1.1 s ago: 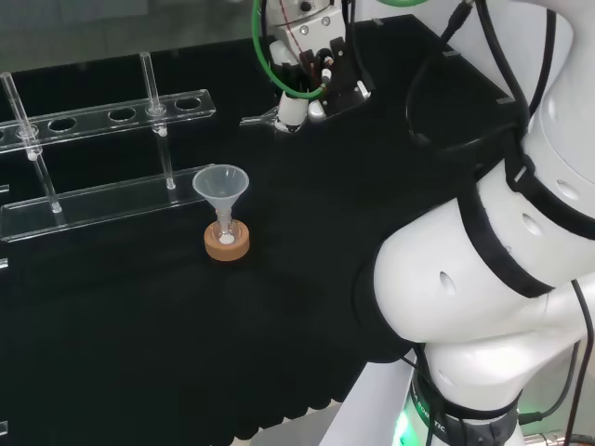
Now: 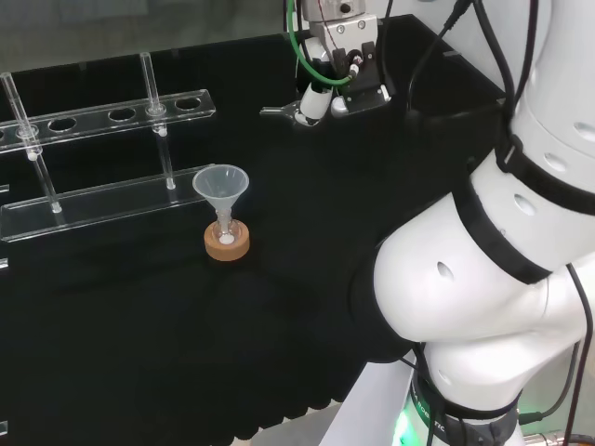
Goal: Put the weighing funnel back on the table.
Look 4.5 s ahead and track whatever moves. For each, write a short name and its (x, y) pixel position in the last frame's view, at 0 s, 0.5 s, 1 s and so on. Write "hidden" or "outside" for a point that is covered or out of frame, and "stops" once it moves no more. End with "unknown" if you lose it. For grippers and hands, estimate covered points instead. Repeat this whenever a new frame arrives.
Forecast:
clear glass weighing funnel: (296, 112) (300, 111) (300, 117) (295, 127) (288, 138) (284, 147) (280, 155) (275, 161) stops
robot's hand: (309, 115) (316, 116) (313, 119) (307, 130) (300, 140) (294, 150) (290, 156) (285, 159) stops

